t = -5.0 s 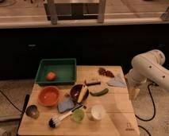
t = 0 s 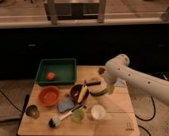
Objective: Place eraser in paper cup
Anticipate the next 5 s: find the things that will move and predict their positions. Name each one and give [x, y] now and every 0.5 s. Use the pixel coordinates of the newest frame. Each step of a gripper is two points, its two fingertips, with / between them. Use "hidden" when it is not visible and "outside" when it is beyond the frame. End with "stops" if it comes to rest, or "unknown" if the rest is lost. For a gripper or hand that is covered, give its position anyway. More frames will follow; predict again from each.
robot's right gripper: [109, 95]/[101, 79] [107, 94]/[99, 79] [106, 93]/[97, 78] [104, 93]/[96, 78] [102, 92]/[94, 78] [102, 91]/[93, 78] [101, 90]/[92, 77] [100, 90]/[91, 76] [100, 89]/[91, 75] [101, 88]/[92, 75] [101, 87]/[93, 74]

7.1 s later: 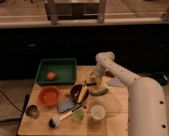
black and white eraser: [93, 82] [94, 83] [95, 83] [96, 84] [97, 84] [98, 85] [99, 86] [100, 90] [100, 94] [99, 98] [99, 102]
robot's right gripper: [96, 87]/[91, 78] [94, 84]/[93, 82] [96, 81]/[96, 80] [100, 79]/[100, 78] [102, 81]/[99, 78] [103, 84]/[100, 81] [104, 88]/[100, 83] [103, 89]/[102, 88] [104, 93]/[103, 92] [103, 96]/[102, 95] [102, 99]/[101, 98]

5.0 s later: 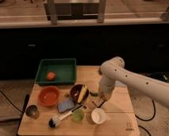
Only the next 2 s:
black and white eraser: [99, 102] [99, 99] [99, 99] [99, 105] [99, 110]
robot's right gripper: [102, 99]/[101, 98] [102, 96]/[101, 96] [102, 96]/[101, 95] [103, 101]/[102, 101] [102, 107]/[101, 107]

